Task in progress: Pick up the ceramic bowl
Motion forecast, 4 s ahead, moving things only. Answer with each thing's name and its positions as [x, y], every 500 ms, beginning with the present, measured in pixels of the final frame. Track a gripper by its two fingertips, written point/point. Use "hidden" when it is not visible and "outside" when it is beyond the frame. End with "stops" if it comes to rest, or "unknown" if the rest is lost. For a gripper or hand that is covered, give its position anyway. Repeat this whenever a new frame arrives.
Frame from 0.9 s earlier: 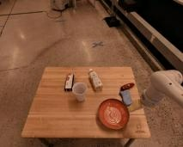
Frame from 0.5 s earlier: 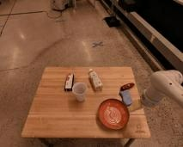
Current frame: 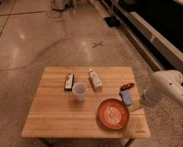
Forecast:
red ceramic bowl: [114, 114] [114, 114] [114, 114] [114, 114] [114, 114] [114, 114] [115, 114] [116, 117] [116, 117]
robot's right gripper: [148, 110]/[128, 111] [148, 110]/[128, 111] [148, 110]/[128, 111] [144, 111]/[125, 112] [141, 113]/[123, 115] [139, 115]/[121, 117] [132, 118]/[123, 119] [128, 117]/[127, 117] [129, 116]/[128, 116]

